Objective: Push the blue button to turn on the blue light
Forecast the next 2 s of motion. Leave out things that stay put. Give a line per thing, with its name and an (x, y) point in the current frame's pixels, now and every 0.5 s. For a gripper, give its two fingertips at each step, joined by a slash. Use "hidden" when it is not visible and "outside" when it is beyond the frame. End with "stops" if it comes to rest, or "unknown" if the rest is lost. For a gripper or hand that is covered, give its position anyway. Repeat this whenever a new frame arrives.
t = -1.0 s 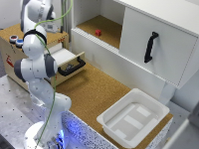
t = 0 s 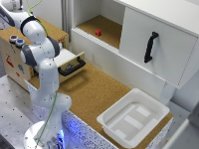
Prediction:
gripper: (18, 26)/(7, 27) (14, 29)/(11, 29) (17, 29)/(17, 29) (19, 32)/(19, 32) (21, 34)/(21, 34)

